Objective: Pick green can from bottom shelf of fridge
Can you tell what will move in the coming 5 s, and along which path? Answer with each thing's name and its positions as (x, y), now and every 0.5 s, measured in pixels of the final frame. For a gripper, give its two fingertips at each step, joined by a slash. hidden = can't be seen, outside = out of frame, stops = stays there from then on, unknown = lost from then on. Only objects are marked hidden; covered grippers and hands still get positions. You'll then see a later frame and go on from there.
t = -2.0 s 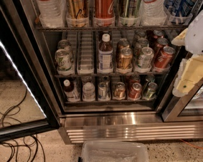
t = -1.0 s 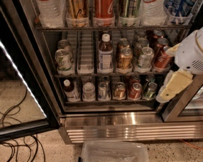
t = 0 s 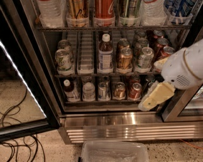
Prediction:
robot gripper: (141, 108)/(154, 64) (127, 114)/(146, 78) (113, 121)/(139, 92) (114, 121)/(140, 95) (115, 121)/(144, 103) (119, 119)/(149, 105) (123, 116)/(154, 106) (122, 115)/(153, 106) (124, 113)/(155, 104) (125, 111)/(156, 102) (122, 110)/(152, 102)

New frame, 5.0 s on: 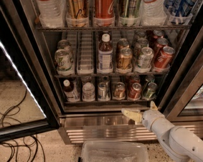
robot gripper: (122, 110)/(152, 102) (120, 107)/(149, 100) (121, 106)/(148, 100) (127, 103)/(146, 100) (131, 101)/(149, 100) (135, 101)/(153, 100) (138, 100)/(157, 99) (139, 97)/(158, 97) (140, 96)/(159, 96) (140, 94)/(159, 94) (141, 94)/(159, 93)

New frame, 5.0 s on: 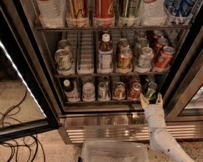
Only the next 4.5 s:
green soda can: (150, 90) (150, 90) (150, 90) (150, 90) (150, 90) (151, 89) (153, 87) (154, 87) (152, 87) (150, 89)
robot gripper: (141, 94)/(159, 93) (143, 90)/(159, 88) (143, 88)/(158, 87) (144, 88)/(158, 87) (144, 88)/(158, 87) (144, 87)/(159, 86) (146, 84)/(162, 85) (147, 84)/(163, 85) (145, 84)/(162, 85) (143, 86)/(160, 85)

